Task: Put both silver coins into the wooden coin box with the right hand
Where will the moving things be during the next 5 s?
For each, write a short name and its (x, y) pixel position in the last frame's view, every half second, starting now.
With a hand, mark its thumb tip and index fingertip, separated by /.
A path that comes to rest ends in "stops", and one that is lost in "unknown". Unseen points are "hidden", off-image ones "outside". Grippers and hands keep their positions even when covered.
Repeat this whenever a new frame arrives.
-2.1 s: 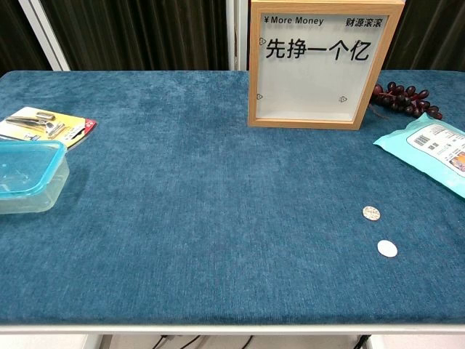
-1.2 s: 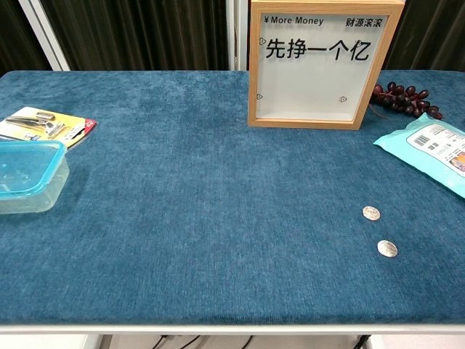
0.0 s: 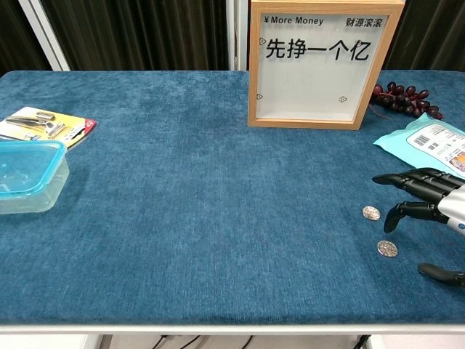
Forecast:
black and silver robot hand: (420, 268)/(387, 230) (410, 268)/(379, 234) (409, 268)/(380, 238) (408, 266)/(381, 243) (406, 264)/(381, 244) (404, 257)/(385, 243) (399, 253)/(383, 243) (395, 251)/(382, 243) (393, 251)/(381, 241) (388, 253)/(377, 241) (387, 251)/(387, 245)

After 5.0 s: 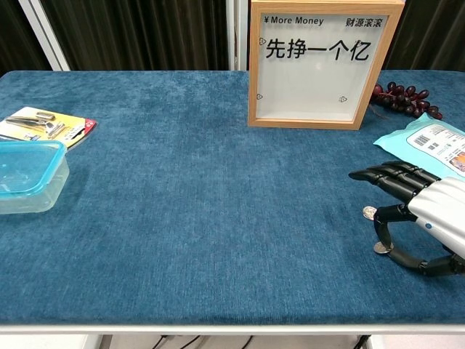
silver coin: (384, 247) (383, 228) (383, 206) hidden hidden hidden hidden hidden hidden (306, 103) (298, 112)
black and silver robot hand: (387, 251)/(388, 246) (387, 231)/(389, 227) (389, 209)/(390, 204) outside outside outside outside outside outside outside outside

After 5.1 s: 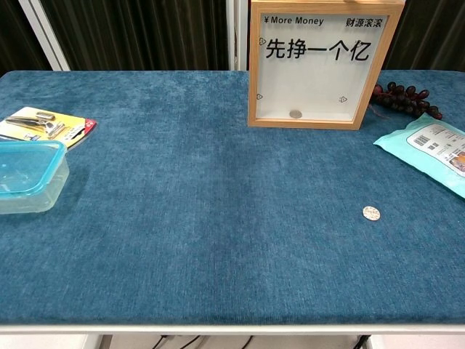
silver coin: (371, 213) (371, 213) (371, 213) (371, 213) (371, 213) (371, 213) (371, 213) (372, 213) (376, 215) (380, 216) (383, 218)
black and silver robot hand: outside outside (434, 148)/(380, 74) (416, 230)/(370, 172) (394, 222)/(359, 176) (391, 227)/(363, 188) (387, 228)/(365, 199) (386, 226)/(367, 206) (385, 224)/(372, 212) (382, 222)/(370, 208) (378, 220)/(365, 202)

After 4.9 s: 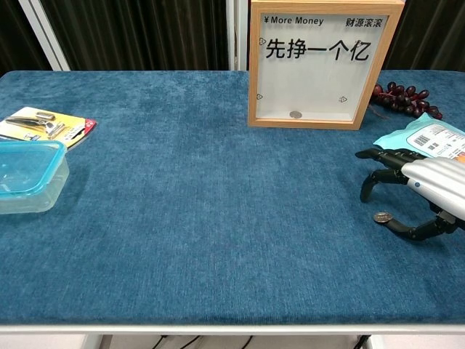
silver coin: (383, 217) (381, 218) (380, 215) (383, 189) hidden hidden hidden hidden hidden hidden (322, 114)
black and silver robot hand: (379, 220)/(363, 200) (377, 220)/(374, 212) (376, 217)/(378, 214) (381, 192)/(380, 188) outside outside outside outside outside outside outside

